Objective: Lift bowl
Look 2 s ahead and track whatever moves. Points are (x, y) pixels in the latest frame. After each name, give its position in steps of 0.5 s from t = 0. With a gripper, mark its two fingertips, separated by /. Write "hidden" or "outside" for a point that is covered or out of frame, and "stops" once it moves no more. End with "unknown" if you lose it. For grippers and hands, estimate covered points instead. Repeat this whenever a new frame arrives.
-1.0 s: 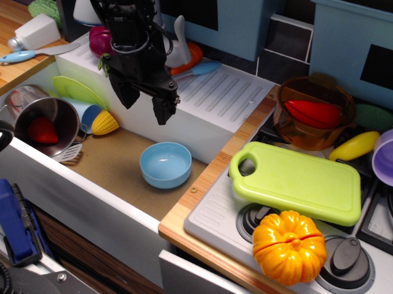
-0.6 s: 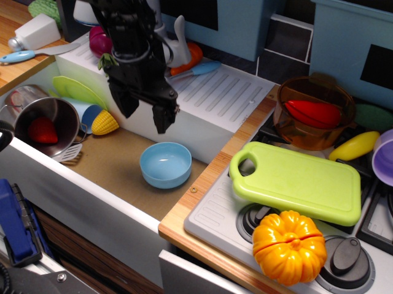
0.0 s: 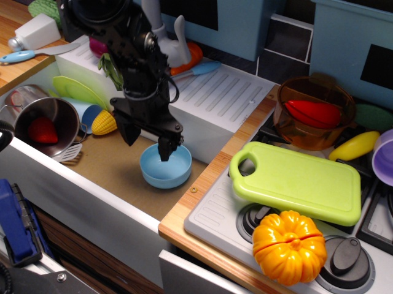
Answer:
light blue bowl: (166, 165) (166, 165) (165, 162) (168, 162) (158, 145)
black robot gripper: (130, 146)/(165, 160) (125, 159)/(157, 175) (136, 168)/(155, 176) (140, 160)/(152, 166) (130, 139)/(139, 143)

